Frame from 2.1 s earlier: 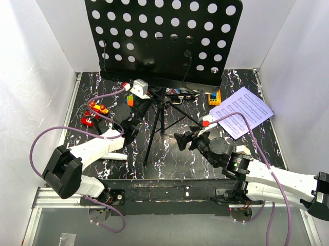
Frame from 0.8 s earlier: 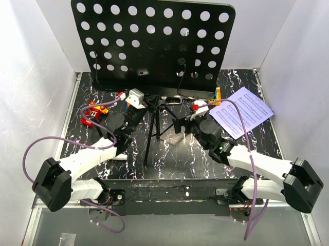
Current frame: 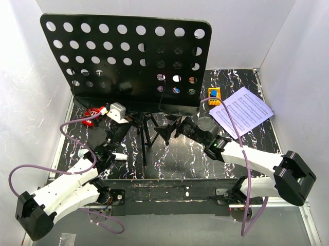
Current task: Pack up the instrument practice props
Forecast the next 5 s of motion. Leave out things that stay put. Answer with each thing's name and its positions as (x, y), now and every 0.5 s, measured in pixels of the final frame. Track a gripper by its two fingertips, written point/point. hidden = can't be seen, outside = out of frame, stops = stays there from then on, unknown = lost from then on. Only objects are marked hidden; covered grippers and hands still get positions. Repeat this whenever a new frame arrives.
black perforated music stand: (129, 78) (119, 82) (117, 84) (112, 87) (110, 89) (111, 89) (114, 89) (118, 88) (120, 88) stops
robot's left gripper: (145, 101)/(148, 102) (140, 105)/(142, 106) (138, 107)/(140, 108) (136, 110)/(138, 111) (135, 111)/(138, 112) (136, 111)/(138, 113) (137, 112)/(139, 114) (139, 114)/(141, 116) (138, 114)/(140, 116) (139, 112)/(141, 113) (138, 111)/(140, 112)
robot's right gripper: (155, 128)/(166, 117) (140, 143)/(151, 128) (130, 138)/(144, 123) (138, 134)/(155, 119) (136, 135)/(151, 120) (133, 141)/(146, 125) (131, 142)/(143, 127) (128, 138)/(137, 126) (129, 135)/(136, 126) (131, 135)/(141, 124) (134, 135)/(141, 127)

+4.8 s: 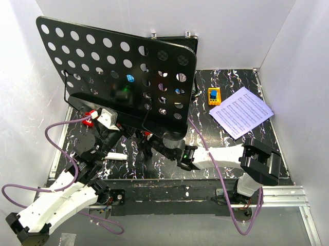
black perforated music stand: (121, 86) (120, 85) (120, 84) (120, 84) (121, 83) (129, 75) (129, 72) (143, 73) (155, 76) (160, 77) (165, 78)
robot's left gripper: (138, 111)/(141, 113) (138, 111)/(140, 112) (138, 110)/(140, 112) (137, 110)/(140, 112) (138, 110)/(140, 111) (143, 107)/(145, 109) (145, 106)/(147, 107) (155, 108)/(157, 109) (168, 115)/(170, 116) (170, 113)/(173, 114) (170, 111)/(172, 112)
robot's right gripper: (132, 136)/(143, 124) (134, 135)/(141, 127) (133, 135)/(145, 125) (133, 137)/(144, 129) (133, 137)/(143, 130) (139, 140)/(147, 132) (145, 142)/(153, 135) (153, 149)/(161, 143) (160, 155)/(168, 150) (164, 155)/(172, 150) (164, 154)/(172, 150)

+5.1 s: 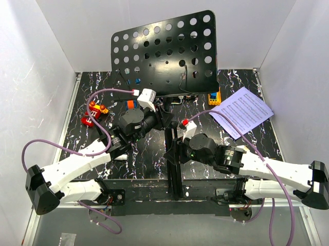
black perforated music stand: (166, 78) (167, 93) (171, 105) (173, 113) (172, 116) (172, 117) (171, 117) (170, 117) (169, 119) stops
robot's left gripper: (170, 112)/(172, 113) (170, 122)/(173, 123) (173, 125)/(176, 126) (174, 126)/(177, 127) (174, 125)/(177, 125) (167, 124)/(177, 127) (160, 125)/(175, 130) (161, 130)/(177, 134) (150, 127)/(166, 131) (142, 130)/(159, 133) (124, 134)/(142, 129)
robot's right gripper: (164, 155)/(172, 151) (167, 164)/(175, 161) (169, 163)/(177, 162) (172, 161)/(180, 161) (172, 157)/(180, 158) (171, 158)/(179, 159) (171, 158)/(178, 159) (170, 157)/(177, 158) (169, 154)/(181, 156) (179, 147)/(193, 146) (192, 154)/(206, 151)

